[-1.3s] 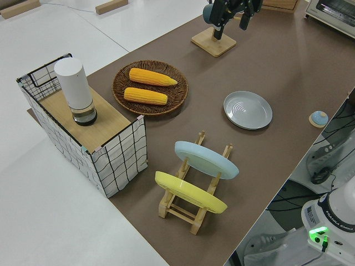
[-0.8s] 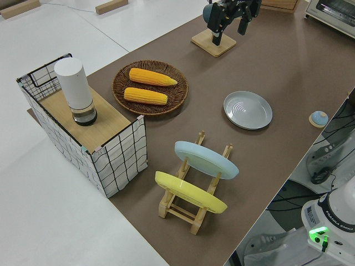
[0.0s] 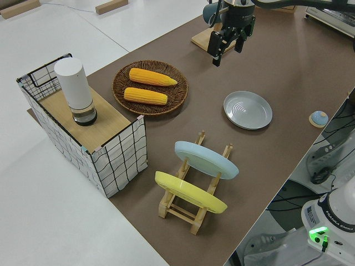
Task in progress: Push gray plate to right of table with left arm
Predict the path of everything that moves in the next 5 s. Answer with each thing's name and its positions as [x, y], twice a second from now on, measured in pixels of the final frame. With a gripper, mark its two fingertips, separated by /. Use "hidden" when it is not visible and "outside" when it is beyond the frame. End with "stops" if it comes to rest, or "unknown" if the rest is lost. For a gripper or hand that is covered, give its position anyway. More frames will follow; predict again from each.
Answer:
gray plate: [248, 110] [248, 110] [248, 110] [248, 110] [248, 110] [248, 110] [248, 110] [254, 105] [261, 98] [271, 87] [280, 74]
black robot gripper: [216, 65]/[238, 52] [219, 84]/[240, 69] [221, 103]/[242, 87] [223, 118]/[243, 102] [226, 122]/[245, 106] [229, 127]/[248, 110] [232, 125]/[239, 119] [240, 118]/[243, 116] [249, 111]/[252, 108] [260, 99]/[262, 97] [271, 86]/[273, 84]

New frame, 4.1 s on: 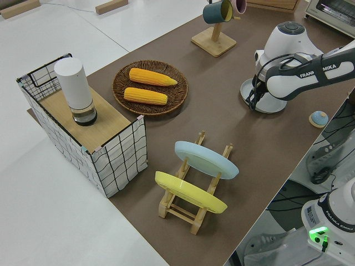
gray plate: [263, 96] [273, 83] [283, 71] [290, 60] [294, 55] [297, 52] stops
black robot gripper: [252, 109]/[254, 106] [263, 95]/[265, 93] [274, 82]/[276, 80] [282, 72]/[284, 70] [287, 67]/[292, 62] [290, 65]/[299, 56] [287, 63]/[299, 52] [280, 58]/[293, 47] [267, 51]/[282, 40] [252, 46]/[270, 35] [237, 41]/[257, 30]

